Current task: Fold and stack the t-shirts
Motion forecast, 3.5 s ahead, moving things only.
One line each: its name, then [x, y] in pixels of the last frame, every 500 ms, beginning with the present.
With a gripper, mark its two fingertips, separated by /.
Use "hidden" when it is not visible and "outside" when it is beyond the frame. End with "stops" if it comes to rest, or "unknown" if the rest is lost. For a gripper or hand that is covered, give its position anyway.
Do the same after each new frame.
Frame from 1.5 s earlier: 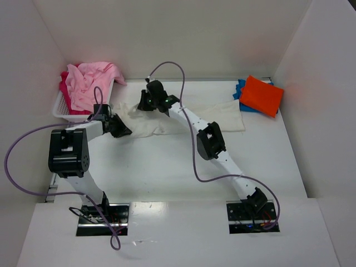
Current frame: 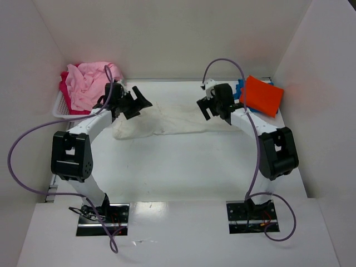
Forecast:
white t-shirt: [179, 119] [176, 121] [173, 124] [171, 126] [172, 141] [175, 144] [188, 145] [197, 152]
robot's left gripper: [140, 113]/[151, 105] [137, 119]/[145, 105] [137, 121]/[144, 106] [133, 124]/[140, 110] [132, 124]/[141, 111] [138, 121]/[150, 111] [160, 116]/[175, 113] [151, 115]/[166, 110]
robot's right gripper: [206, 112]/[221, 103] [215, 122]/[227, 111] [210, 122]/[221, 110] [195, 136]/[204, 123] [181, 161]/[189, 147] [180, 169]/[188, 155] [182, 163]/[192, 149] [185, 161]/[196, 147]

